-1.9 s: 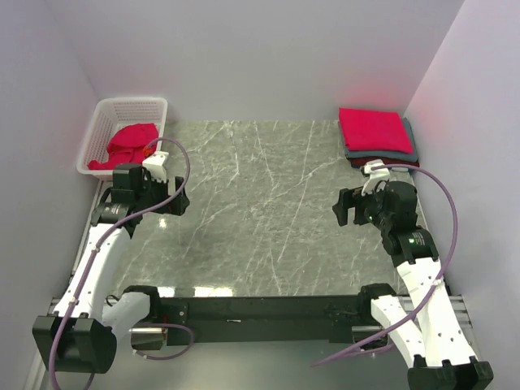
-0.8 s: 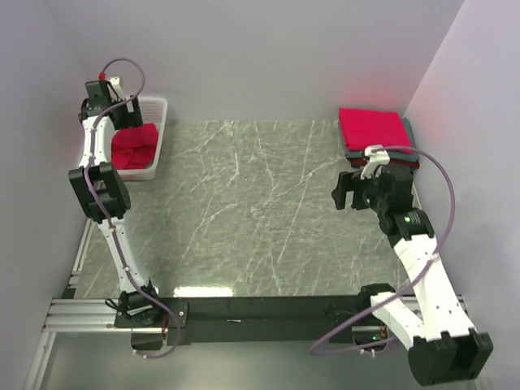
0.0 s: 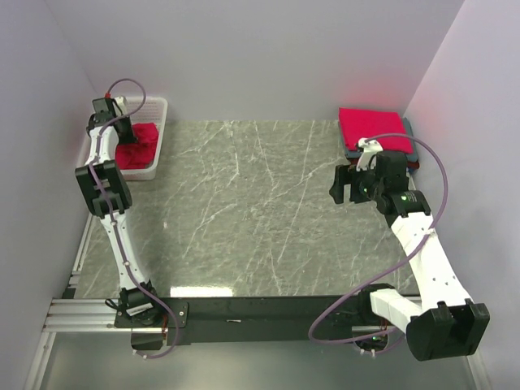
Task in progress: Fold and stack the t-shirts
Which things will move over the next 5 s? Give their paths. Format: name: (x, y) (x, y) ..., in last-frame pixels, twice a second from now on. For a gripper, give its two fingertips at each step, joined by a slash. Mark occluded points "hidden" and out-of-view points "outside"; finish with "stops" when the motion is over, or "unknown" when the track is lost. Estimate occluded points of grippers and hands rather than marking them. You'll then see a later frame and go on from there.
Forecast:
red t-shirt: (128, 149) (140, 116) (191, 107) (265, 198) (264, 201) (263, 201) (262, 201) (256, 199) (250, 177) (262, 161) (260, 191)
robot's left gripper: (134, 141)/(136, 141) (116, 80)/(116, 80) (185, 49)/(185, 49) (174, 100)/(191, 105) (205, 185)/(219, 194) (245, 189)/(257, 199) (243, 186)/(243, 186) (214, 183)/(214, 183) (205, 146)/(205, 146) (199, 135)/(199, 135) (192, 223)/(199, 243)
robot's right gripper: (331, 191)/(355, 187) (334, 188)/(358, 185) (340, 185)/(364, 183) (340, 188)/(363, 186) (325, 187)/(340, 186) (308, 187)/(319, 189) (295, 187)/(305, 189) (284, 185)/(293, 187) (300, 156)/(300, 156) (333, 125)/(333, 125) (336, 198)/(347, 192)

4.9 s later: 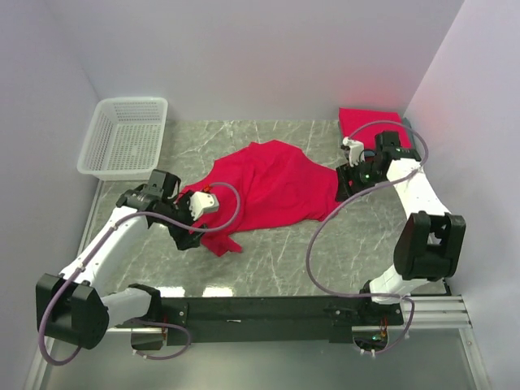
robot's left gripper: (191, 223)/(199, 245) (197, 226)/(205, 242) (188, 197)/(200, 203) (195, 190)/(207, 191) (238, 138)/(247, 137) (249, 143)/(257, 142) (251, 144)/(258, 143) (261, 145)/(262, 145) (259, 131)/(259, 131) (253, 138)/(259, 137) (252, 146)/(258, 145)
robot's right gripper: (336, 200)/(348, 194) (313, 190)/(322, 185) (271, 143)/(280, 141) (258, 140)/(269, 140) (291, 146)/(300, 147) (314, 164)/(323, 166) (314, 164)/(322, 166) (315, 163)/(323, 165) (322, 162)/(329, 165) (326, 163)/(333, 167) (326, 164)/(333, 167)

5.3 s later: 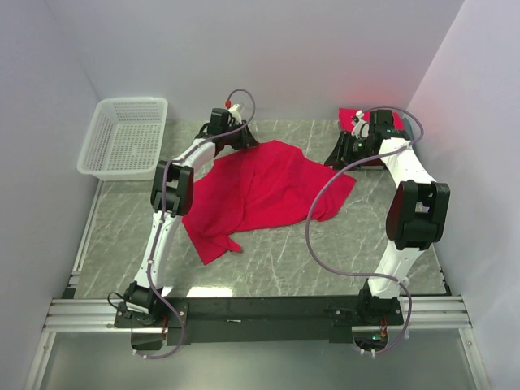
red t-shirt: (256, 194) (256, 193) (258, 196) (268, 212) (276, 223) (276, 223) (280, 216) (282, 214) (283, 214) (283, 224) (283, 226)
robot's left gripper: (256, 146)/(259, 145) (258, 140)/(258, 140) (321, 181)/(321, 181) (333, 232)/(336, 243) (209, 189)/(213, 191) (183, 241)/(188, 250) (207, 245)/(209, 259) (220, 255)/(220, 255) (212, 272)/(212, 272) (192, 293)/(190, 295) (203, 245)/(202, 259)
robot's right gripper: (325, 164)/(332, 168) (326, 166)/(332, 169) (378, 161)/(383, 165) (384, 172)/(389, 176) (333, 204)/(334, 204) (340, 213)/(340, 212) (342, 196)/(342, 196) (341, 187)/(341, 187) (341, 182)/(341, 182) (339, 184)/(345, 181) (345, 214)/(353, 210)

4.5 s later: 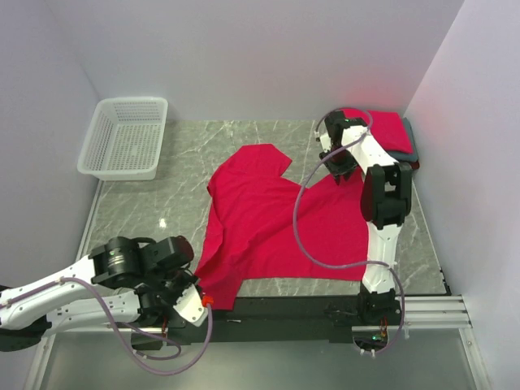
red t-shirt: (283, 224) (283, 226) (283, 227) (282, 228) (276, 231) (272, 232) (272, 232) (268, 232) (262, 232) (261, 233) (262, 239)
robot's left gripper: (192, 293)/(190, 295) (203, 245)/(202, 258) (223, 209)/(232, 219) (217, 220)/(225, 227) (183, 222)/(189, 226) (187, 188)/(195, 194) (216, 176)/(220, 178) (191, 188)/(193, 190) (178, 195)/(181, 197) (185, 186)/(189, 188) (182, 203)/(187, 205)
robot's right gripper: (339, 184)/(345, 181) (345, 214)/(353, 211) (362, 251)/(365, 250) (364, 254)/(367, 253) (369, 255)/(372, 253) (368, 245)/(372, 243) (359, 236)/(362, 235) (364, 246)/(367, 245) (368, 262)/(369, 261) (348, 203)/(350, 203) (352, 226)/(353, 226)

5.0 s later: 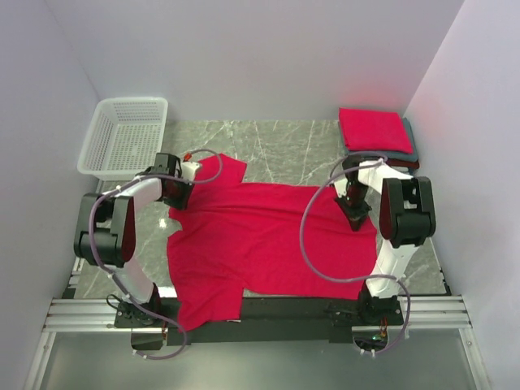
robot's left gripper: (182, 206)/(186, 208) (186, 169)/(195, 173) (199, 168)/(207, 170) (210, 169)/(210, 169) (205, 159)/(216, 165) (210, 165)/(213, 166) (216, 170)/(216, 170) (223, 193)/(227, 202) (220, 180)/(226, 185) (224, 184)/(228, 187) (228, 185)/(228, 185)
robot's right gripper: (355, 231)/(356, 231) (351, 218)/(353, 218) (349, 220)/(351, 219) (349, 220)/(351, 219) (349, 226)/(350, 225) stops

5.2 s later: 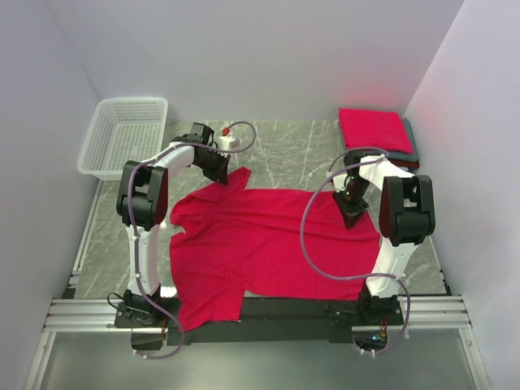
robot's left gripper: (228, 183)/(228, 183) (207, 153)/(207, 153) (194, 147)/(200, 150) (200, 158)/(202, 159) (200, 170)/(203, 170) (200, 169)/(202, 169) (193, 169)/(193, 169) stops
robot's right gripper: (348, 228)/(350, 227) (349, 218)/(352, 217) (354, 207)/(356, 206) (352, 201)/(352, 201) (355, 185)/(362, 185) (355, 188)/(355, 188) (355, 195)/(355, 195) (338, 221)/(338, 221) (340, 208)/(345, 206) (331, 210)/(335, 210) (319, 212)/(319, 212)

